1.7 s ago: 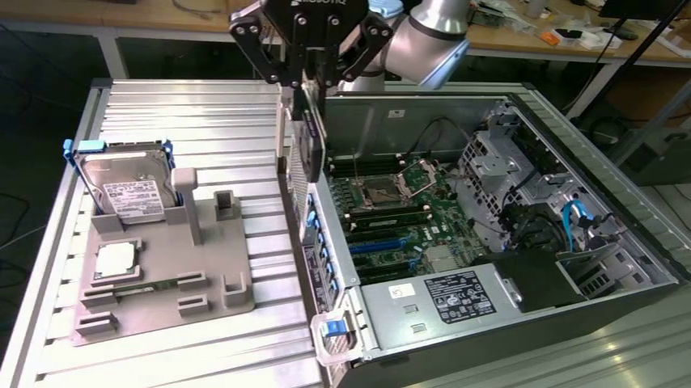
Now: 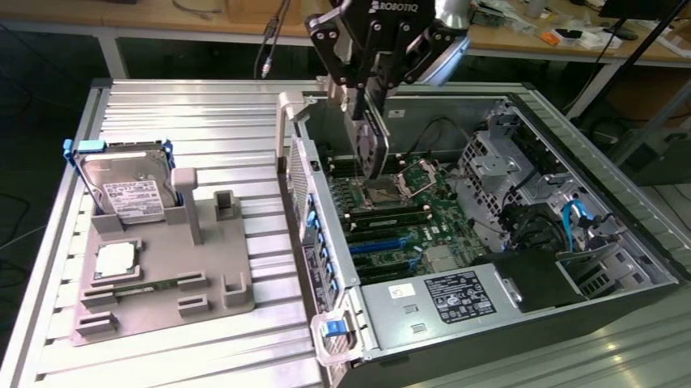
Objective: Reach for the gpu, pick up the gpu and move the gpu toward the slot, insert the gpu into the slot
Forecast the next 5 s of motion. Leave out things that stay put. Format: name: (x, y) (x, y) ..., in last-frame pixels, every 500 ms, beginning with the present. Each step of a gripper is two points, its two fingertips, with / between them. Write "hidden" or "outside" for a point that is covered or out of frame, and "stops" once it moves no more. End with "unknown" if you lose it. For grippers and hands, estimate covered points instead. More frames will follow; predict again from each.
graphics card: (366, 127) (388, 126) (409, 124) (429, 123) (443, 123) (458, 121) (467, 121) stops
gripper: (378, 112)/(363, 113) (397, 111)/(382, 112) (416, 111)/(402, 112) (436, 111)/(423, 112) (453, 111)/(440, 111) (468, 110)/(456, 111) (481, 111)/(468, 111) stops

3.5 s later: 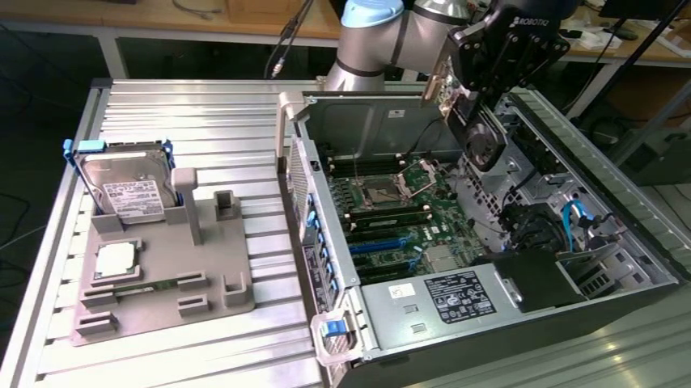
graphics card: (471, 122) (470, 122) (470, 122) (469, 122) (469, 122) (467, 123) (465, 124) (462, 126) (458, 130) (454, 134) (450, 138)
gripper: (481, 111)/(469, 111) (481, 111)/(469, 111) (481, 111)/(469, 111) (480, 110)/(469, 112) (480, 110)/(469, 112) (479, 111)/(469, 113) (477, 114)/(468, 117) (474, 119)/(466, 123) (470, 124)/(463, 130) (466, 129)/(460, 135) (462, 134)/(458, 140)

